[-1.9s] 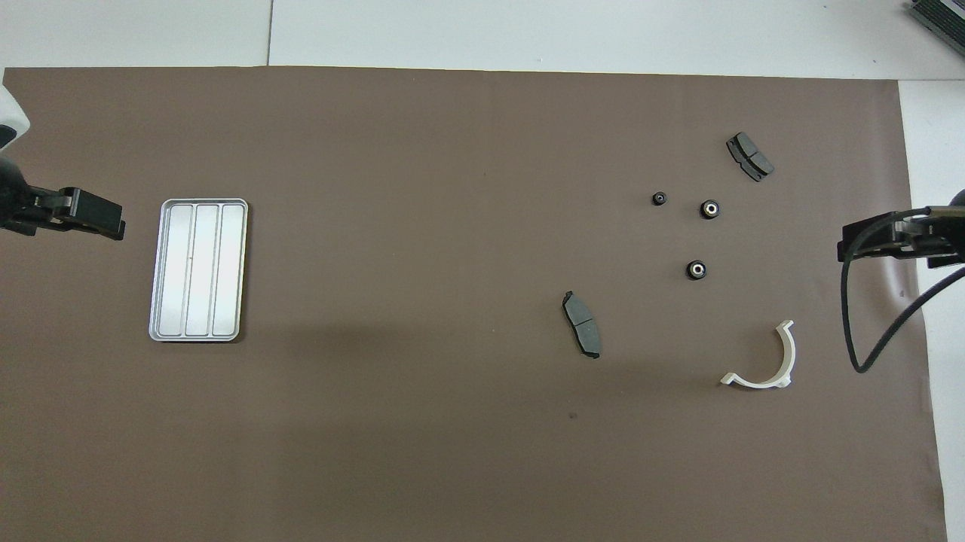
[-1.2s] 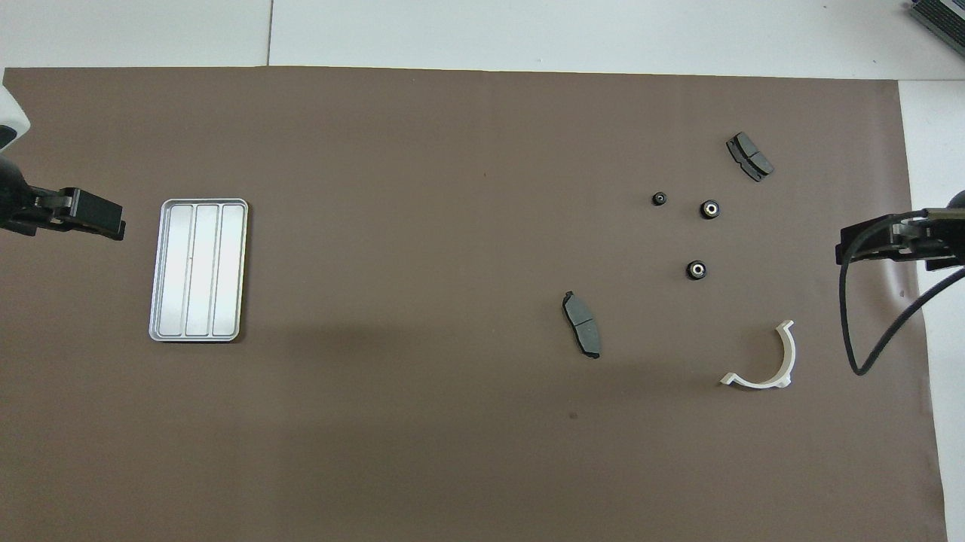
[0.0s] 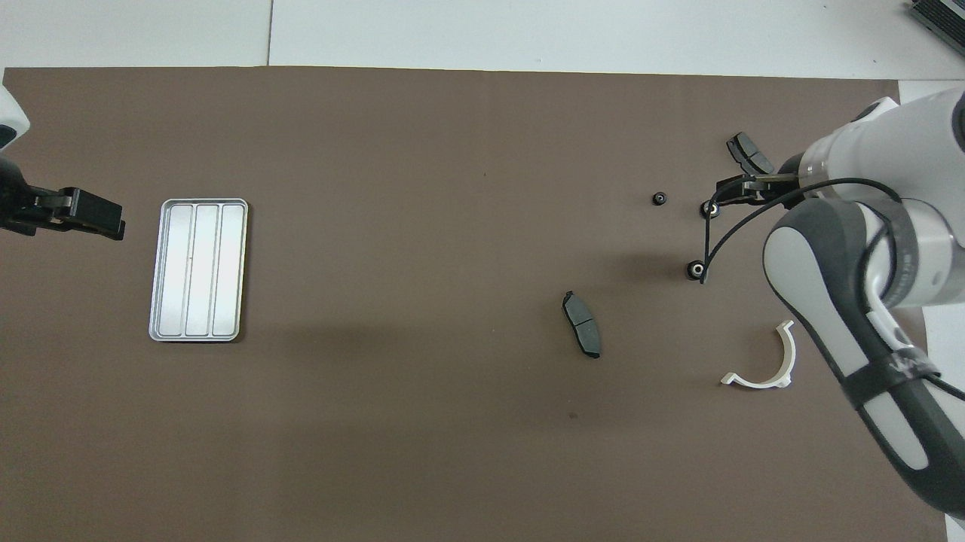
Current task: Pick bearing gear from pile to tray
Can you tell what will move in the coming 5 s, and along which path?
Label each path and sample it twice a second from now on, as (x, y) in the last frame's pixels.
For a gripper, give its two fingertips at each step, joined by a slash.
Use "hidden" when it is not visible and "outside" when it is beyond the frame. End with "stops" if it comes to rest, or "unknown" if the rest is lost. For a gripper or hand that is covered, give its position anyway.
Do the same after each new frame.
robot's left gripper: (109, 228)/(25, 225) (109, 228)/(25, 225) (109, 228)/(25, 225) (109, 228)/(25, 225) (110, 228)/(26, 225) (115, 228)/(30, 224) (115, 230)/(30, 226) (143, 225)/(59, 224) (166, 225)/(85, 226) (176, 221)/(98, 223) (180, 222)/(103, 227)
robot's right gripper: (784, 200)/(723, 198) (705, 193)/(653, 196) (688, 187)/(638, 193) (679, 191)/(641, 196) (678, 192)/(647, 196) (674, 195)/(648, 198) (670, 195)/(650, 197) (666, 196)/(654, 197) (637, 195)/(623, 195) (511, 233)/(497, 231) (434, 292)/(421, 289)

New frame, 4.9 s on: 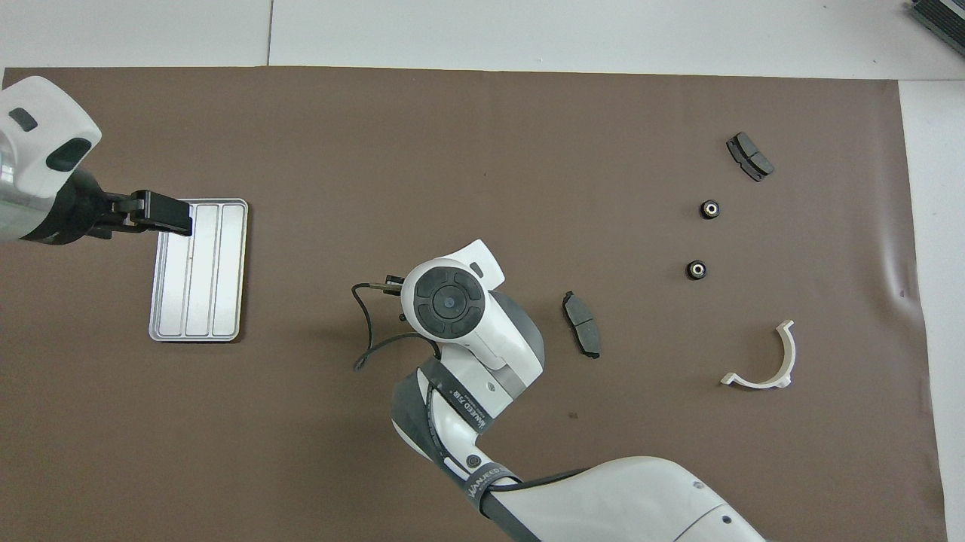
robot's left gripper: (180, 224)/(103, 227) (193, 217)/(119, 228) (239, 208)/(168, 225) (324, 215)/(256, 227) (402, 227)/(339, 239) (438, 231)/(382, 245) (447, 270)/(395, 282) (451, 282)/(400, 295) (455, 286)/(405, 298) (453, 290)/(410, 298) (443, 292)/(420, 296)
robot's right gripper: (434, 290)/(421, 288) (438, 293)/(422, 289) (491, 271)/(438, 259) (649, 203)/(590, 199) (739, 188)/(683, 192) (740, 197)/(689, 204) (743, 209)/(693, 215) (738, 210)/(692, 216) (733, 210)/(693, 213) (731, 208)/(693, 211) (722, 207)/(701, 209)

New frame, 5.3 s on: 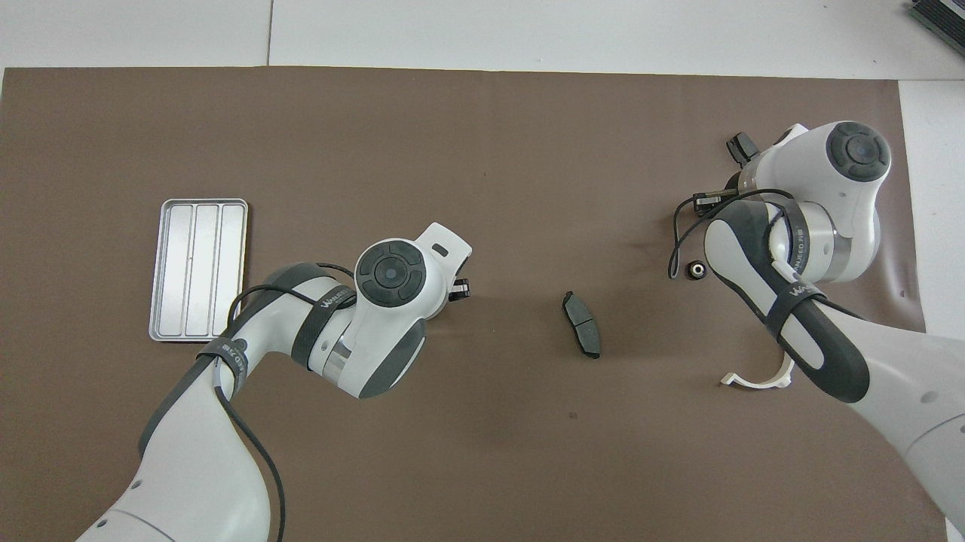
black bearing gear with silver hub: (712, 206) hidden hidden hidden hidden hidden hidden (458, 245) stops
robot's left gripper: (439, 293)/(422, 295) (437, 293)/(423, 295) (422, 269)/(409, 271) (313, 230)/(299, 230) (215, 234)/(201, 233) (201, 255)/(187, 254) (211, 255)/(197, 254) (227, 242)/(202, 239) (310, 233)/(289, 235) (414, 234)/(389, 240) (451, 228)/(420, 234)
robot's right gripper: (721, 208)/(702, 209) (730, 199)/(710, 201) (691, 195)/(670, 194) (572, 212)/(552, 210) (480, 248)/(461, 244) (469, 244)/(449, 239) (487, 244)/(436, 233) (604, 195)/(548, 184) (718, 202)/(660, 208) (731, 248)/(682, 263) (730, 263)/(682, 279)

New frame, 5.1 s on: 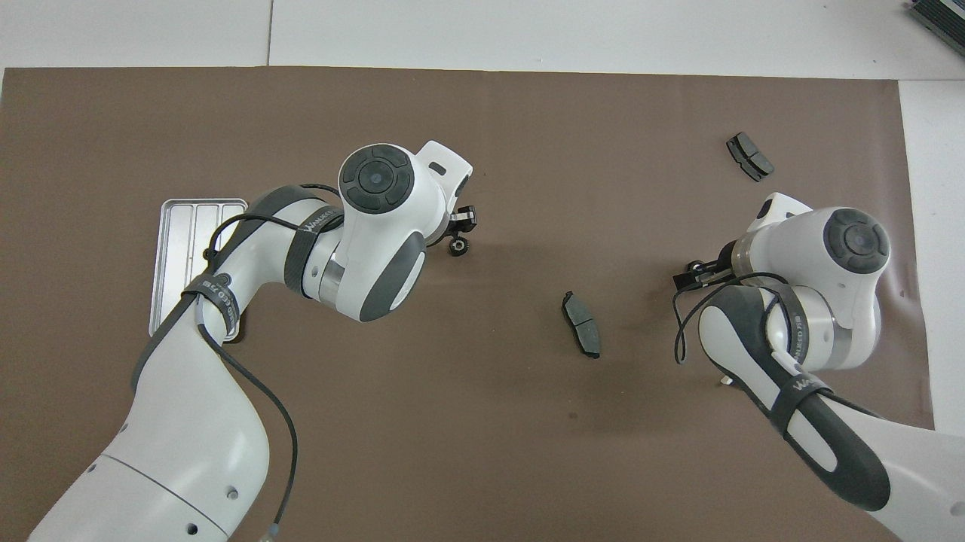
black bearing gear with silver hub: (458, 245) (458, 245) (458, 245) (458, 245) (458, 245) hidden hidden hidden (301, 193) (205, 232) (188, 271)
black bearing gear with silver hub: (695, 269) (695, 269) (695, 269) (695, 269) (695, 269) (698, 256) (698, 245) (692, 244) hidden hidden hidden
robot's left gripper: (452, 226)/(421, 232) (457, 215)/(427, 221) (466, 213)/(438, 219) (467, 229)/(439, 234) (468, 235)/(442, 239) (471, 242)/(445, 245) (468, 245)/(449, 248) (437, 223)/(418, 226) (313, 192)/(291, 191) (200, 231)/(180, 226) (187, 268)/(168, 262)
robot's right gripper: (731, 263)/(683, 278) (723, 266)/(682, 279) (717, 271)/(683, 281) (714, 270)/(685, 280) (708, 271)/(691, 277) (709, 261)/(692, 265) (714, 252)/(696, 256) (677, 241)/(658, 242) (576, 236)/(556, 233) (484, 254)/(465, 250) (474, 250)/(456, 247)

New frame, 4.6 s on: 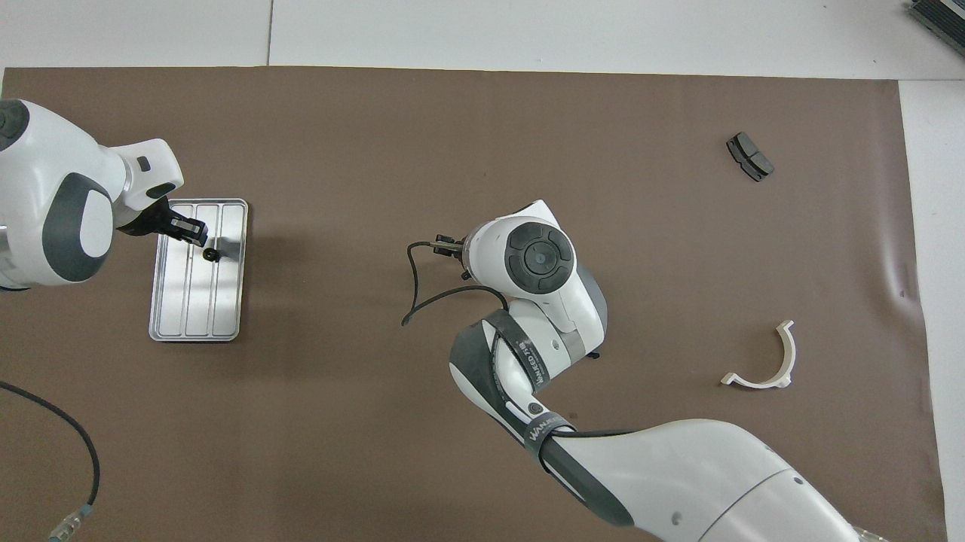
black bearing gear with silver hub: (195, 238) (187, 276) (187, 280) (187, 285) (187, 285) hidden (187, 285) hidden (187, 285) stops
robot's left gripper: (196, 236)/(177, 231) (185, 271)/(167, 265) (186, 288)/(167, 282) (188, 280)/(152, 268) (268, 249)/(234, 246) (356, 232)/(321, 237) (439, 209)/(406, 217) (461, 201)/(429, 210) (475, 217)/(445, 224) (475, 221)/(446, 230) (479, 234)/(450, 241)
robot's right gripper: (478, 254)/(461, 249) (476, 250)/(454, 246) (521, 225)/(469, 214) (655, 183)/(596, 174) (761, 187)/(695, 176) (861, 220)/(782, 213) outside/(878, 254) (957, 274)/(870, 268) stops

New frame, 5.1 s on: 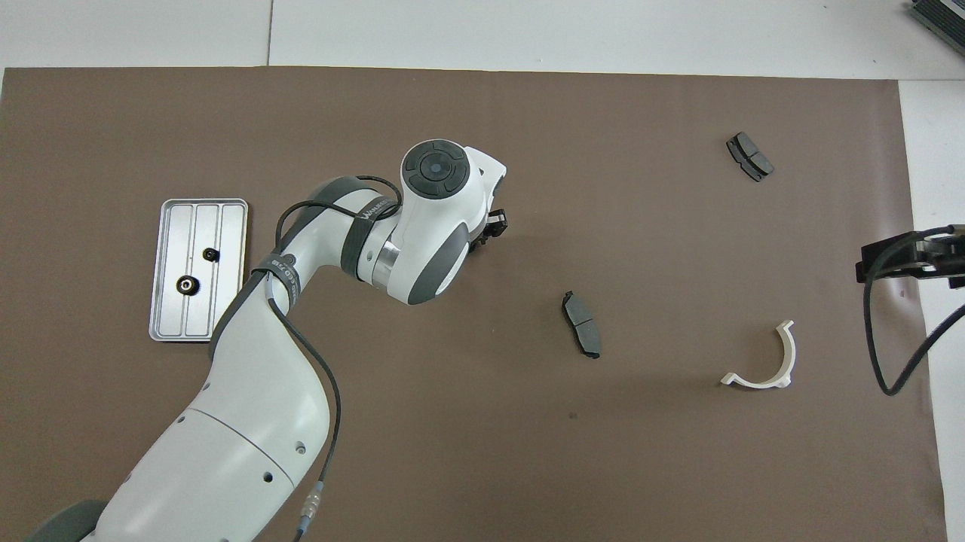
black bearing gear with silver hub: (467, 244) (467, 244) (467, 244) (446, 234) (378, 222) (270, 227) (213, 256) (217, 280) (219, 288) stops
robot's left gripper: (480, 234)/(451, 242) (477, 235)/(452, 242) (474, 236)/(455, 241) (467, 232)/(448, 237) (398, 212)/(377, 215) (264, 226)/(242, 225) (218, 256)/(198, 252) (221, 284)/(202, 279) (223, 284)/(183, 273) (192, 258)/(133, 241) (120, 250)/(47, 230)

